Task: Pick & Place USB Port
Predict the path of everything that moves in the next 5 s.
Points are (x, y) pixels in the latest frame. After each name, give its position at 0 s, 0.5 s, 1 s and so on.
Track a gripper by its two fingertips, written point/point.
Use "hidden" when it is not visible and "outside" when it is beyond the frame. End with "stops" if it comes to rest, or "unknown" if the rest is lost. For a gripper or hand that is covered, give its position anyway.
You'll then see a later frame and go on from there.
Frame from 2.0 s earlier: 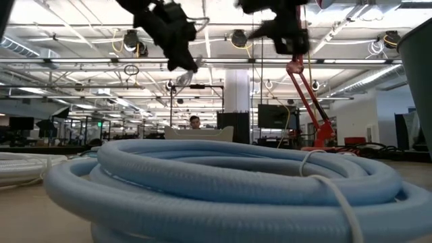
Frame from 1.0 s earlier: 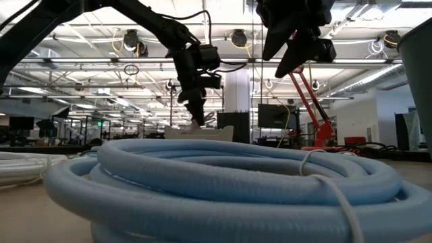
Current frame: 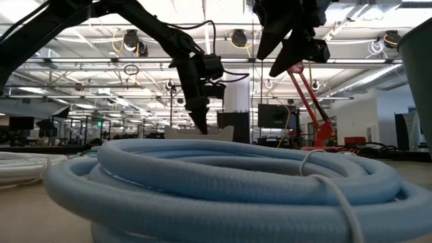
robot's left gripper: (206, 134)/(207, 134) (205, 129)/(206, 130) (204, 65)/(206, 62) (173, 34)/(172, 25) (138, 18)/(137, 10) (117, 35)/(119, 30) (121, 75)/(122, 69) (120, 72)/(122, 66) (117, 69)/(118, 62) (112, 71)/(114, 63) (112, 71)/(114, 64)
robot's right gripper: (265, 59)/(276, 73) (265, 59)/(276, 73) (263, 57)/(274, 72) (257, 57)/(268, 72) (257, 57)/(264, 72) (253, 57)/(261, 72) (237, 59)/(243, 71) (230, 113)/(232, 121) (226, 135)/(224, 136) (231, 157)/(229, 156) (231, 155)/(230, 155)

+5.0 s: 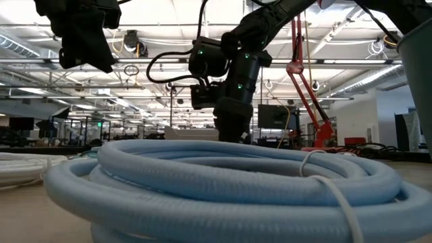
beige coiled cable: hidden (229, 107) (271, 39) (344, 7) hidden hidden hidden hidden hidden hidden hidden
robot's left gripper: (112, 71)/(114, 64) (115, 71)/(117, 65) (116, 71)/(118, 64) (113, 69)/(115, 62) (93, 34)/(93, 21) outside outside (133, 14)/outside (133, 14)/outside outside outside
robot's right gripper: (231, 155)/(230, 155) (225, 101)/(225, 101) (268, 22)/(267, 24) outside outside outside outside outside outside outside outside

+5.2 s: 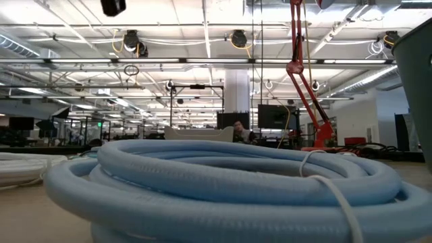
teal coiled cable: (92, 156) (92, 156) (92, 156) (92, 156) (92, 156) (92, 156) (93, 155) (140, 104) (180, 75) (190, 101) (198, 121)
robot's left gripper: outside (107, 57)/(102, 50) (94, 124)/(86, 122) (127, 117)/(115, 114) (121, 147)/(103, 145) (125, 153)/(108, 152) (118, 162)/(112, 161) (138, 108)/(137, 108) (183, 76)/(183, 76) (204, 101)/(204, 101) (205, 121)/(205, 121)
robot's right gripper: outside (232, 23)/(237, 43) (227, 38)/(234, 55) (227, 39)/(234, 56) (227, 40)/(234, 56) (227, 40)/(234, 56) (228, 38)/(235, 55) (228, 37)/(235, 54) (228, 37)/(235, 54) (227, 42)/(234, 58) (230, 45)/(236, 61)

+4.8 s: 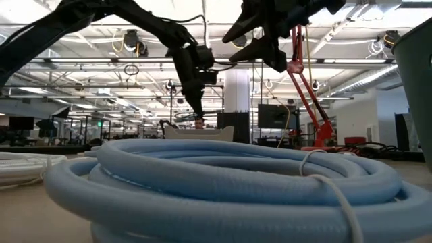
teal coiled cable: (196, 117) (201, 127) hidden hidden hidden hidden hidden hidden hidden hidden hidden
green plastic basket: (416, 90) (416, 90) (416, 90) (416, 90) (416, 90) (416, 90) (416, 90) (416, 90) (415, 90) (393, 92) (392, 92)
robot's left gripper: (203, 116)/(203, 116) (208, 128)/(208, 128) (207, 134)/(207, 134) (205, 133)/(206, 135) (208, 96)/(210, 96) (194, 38)/(192, 28) (162, 30)/(156, 12) (138, 37)/(130, 19) (139, 33)/(132, 15) (140, 37)/(134, 22) (137, 45)/(131, 33)
robot's right gripper: (228, 42)/(234, 58) (231, 48)/(237, 63) (233, 51)/(239, 65) (233, 51)/(239, 65) (232, 50)/(239, 65) (247, 20)/(249, 44) outside/(271, 6) outside outside (357, 82)/(343, 88) (352, 77)/(343, 83)

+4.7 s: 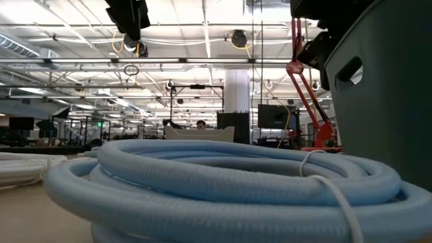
green plastic basket: (385, 93) (396, 92) (407, 90) (417, 80) (426, 68) hidden hidden hidden hidden hidden (428, 45)
robot's left gripper: (138, 39)/(132, 24) (139, 46)/(133, 35) (142, 49)/(137, 38) (144, 50)/(139, 40) (151, 51)/(148, 41) (156, 54)/(154, 45) (159, 57)/(158, 49) (161, 60)/(160, 52) (154, 74)/(153, 67) (151, 90)/(149, 83) (154, 94)/(154, 88)
robot's right gripper: (341, 76)/(329, 84) (368, 75)/(366, 76) (407, 71)/(406, 71) outside outside outside outside outside outside/(431, 69) outside/(411, 67) (311, 67)/(301, 75)

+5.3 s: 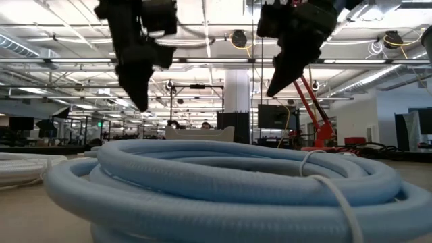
grey-blue coiled cable: (111, 153) (111, 153) (113, 154) (122, 132) (134, 96) (146, 60) hidden hidden hidden hidden hidden
robot's left gripper: (143, 114)/(145, 112) (136, 143)/(133, 140) (129, 160)/(125, 157) (125, 169)/(123, 169) (127, 146)/(126, 145) (162, 36)/(162, 32) outside outside outside outside outside
robot's right gripper: (275, 83)/(272, 90) (252, 74)/(255, 82) (252, 74)/(255, 82) (250, 73)/(256, 83) (249, 72)/(257, 83) (235, 57)/(244, 72) outside outside outside outside outside

